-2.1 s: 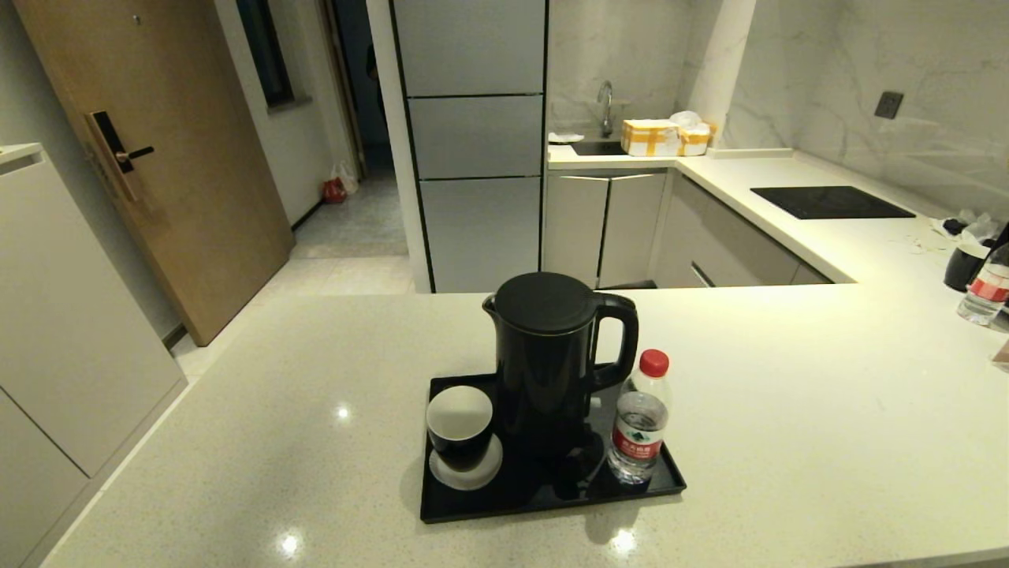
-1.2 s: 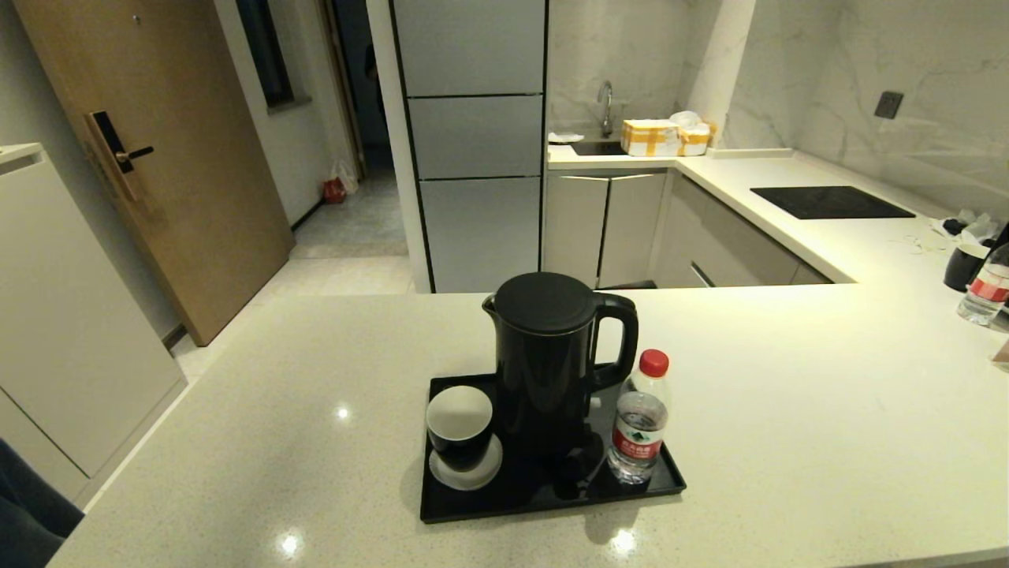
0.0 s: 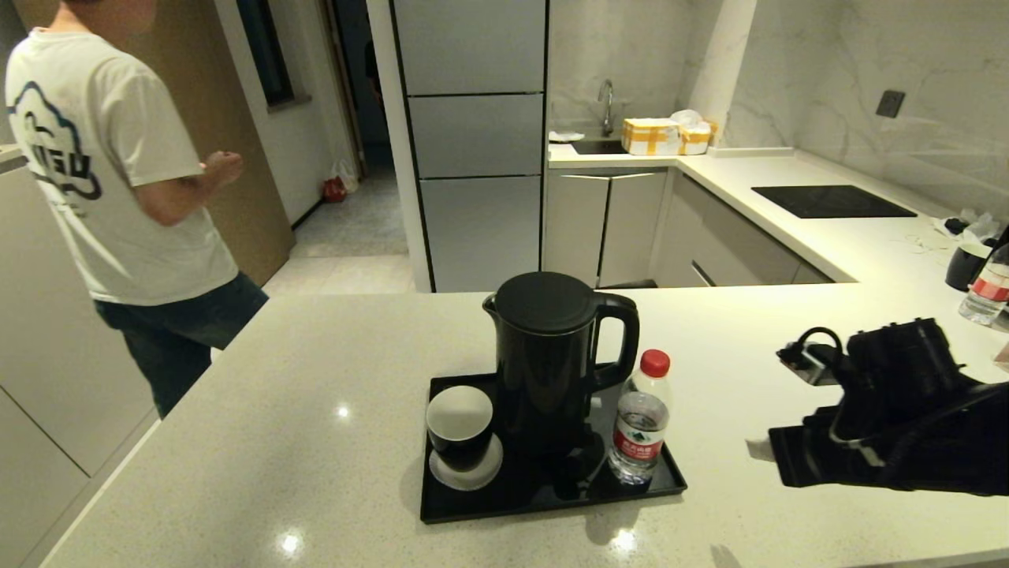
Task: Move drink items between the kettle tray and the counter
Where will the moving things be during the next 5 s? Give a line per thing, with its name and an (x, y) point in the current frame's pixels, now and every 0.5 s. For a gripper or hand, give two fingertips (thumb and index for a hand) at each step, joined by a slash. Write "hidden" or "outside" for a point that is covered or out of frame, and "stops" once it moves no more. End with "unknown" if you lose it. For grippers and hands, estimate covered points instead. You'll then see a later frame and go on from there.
clear water bottle with red cap: (640, 420) (640, 420) (640, 420) (639, 417) (642, 416) (648, 415) (710, 393) (800, 361) (891, 328) (898, 381) (905, 385)
robot's right gripper: (749, 456)/(751, 455) (684, 458)/(708, 453) (676, 459)/(724, 443) (631, 443)/(684, 426) (605, 434)/(660, 415) (620, 424)/(653, 413) (677, 396)/(709, 389) (808, 347)/(849, 352) (858, 324)/(899, 336) (872, 370)/(912, 386) (879, 369)/(924, 386)

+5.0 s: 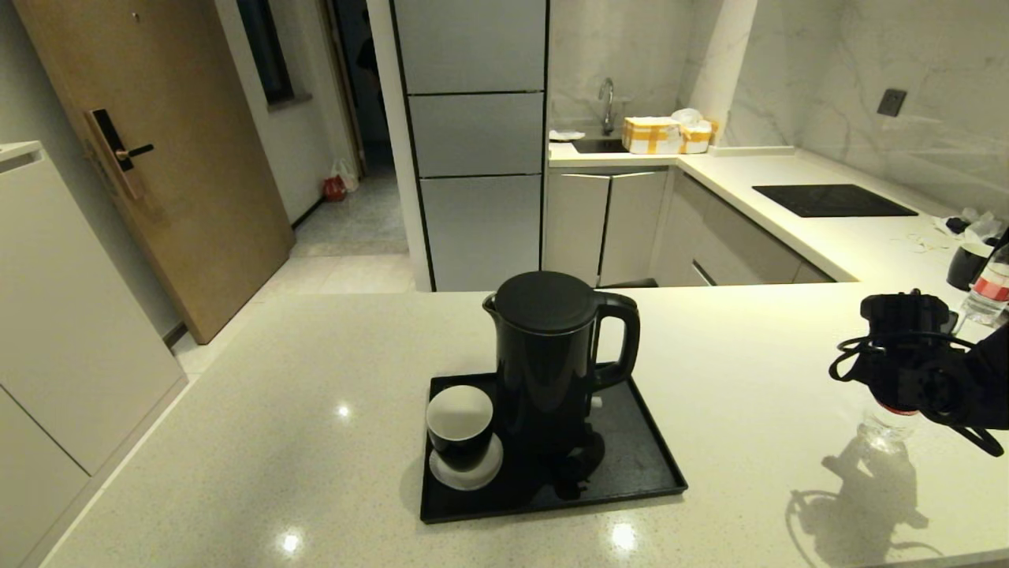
robot's right gripper: (879, 369)/(924, 386) (871, 364)/(943, 391) (867, 356)/(956, 386) (940, 362)/outside (939, 448)/(942, 448) (726, 384)/(732, 384) (618, 351)/(658, 346) (605, 334)/(661, 329) (589, 323)/(651, 319) (586, 326)/(650, 323) (601, 326)/(634, 325)

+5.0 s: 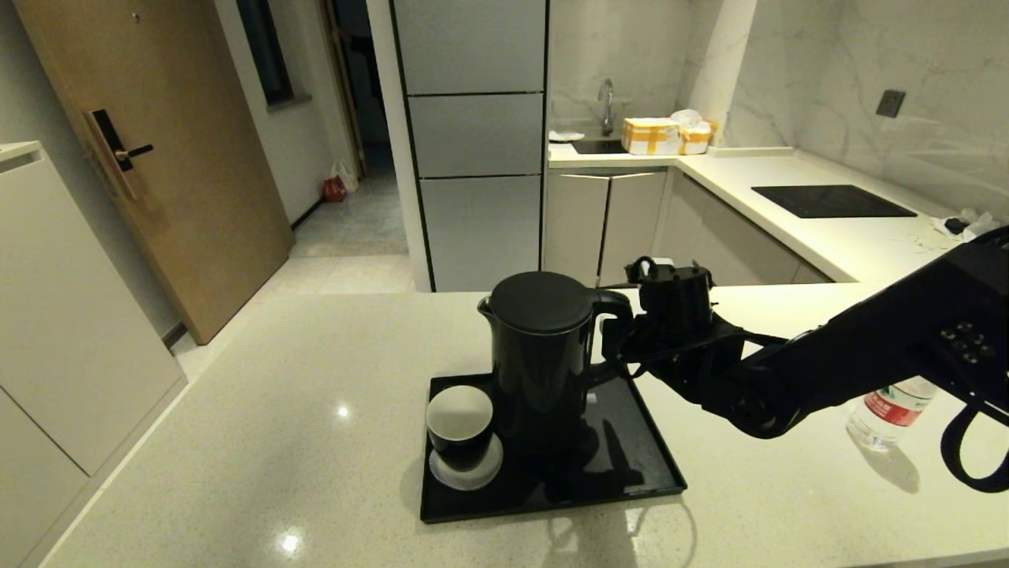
black electric kettle: (549, 358) (587, 341) (625, 324) (661, 313) (688, 324) (715, 334) (732, 341) stops
human hand on the left: outside outside outside outside outside outside (33, 290)/(33, 303) outside (248, 169)/(244, 177) outside outside
robot's right gripper: (601, 326)/(634, 325) (618, 315)/(632, 314) (644, 294)/(660, 295) (735, 290)/(752, 292) (788, 309)/(805, 312) (794, 331)/(812, 333) (795, 332)/(813, 335) (797, 342)/(814, 344) (784, 346)/(831, 354) (778, 352)/(847, 364) (798, 355)/(882, 369)

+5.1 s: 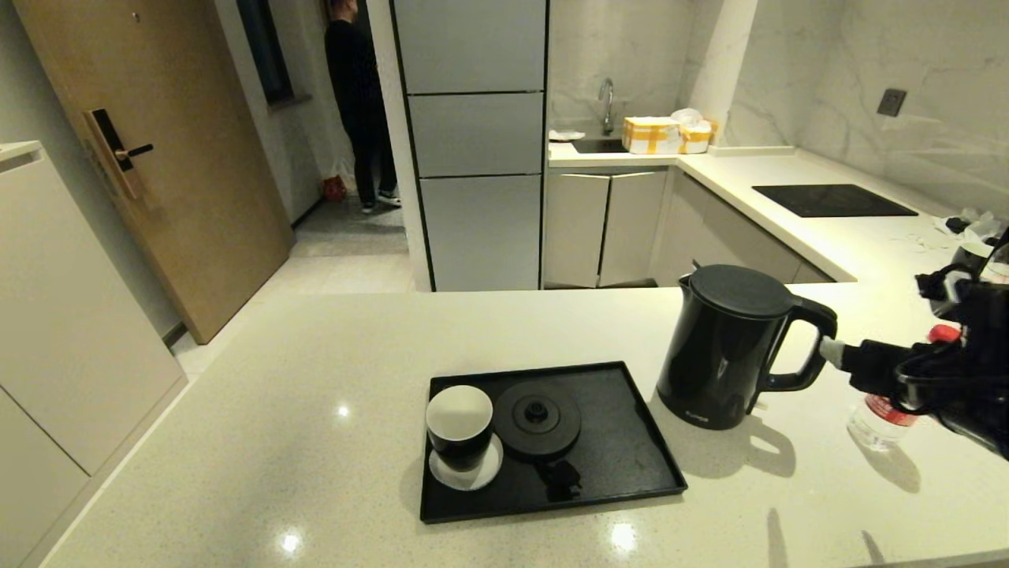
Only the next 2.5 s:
robot's right gripper: (816, 349)/(907, 366) (986, 357)/outside outside outside outside outside

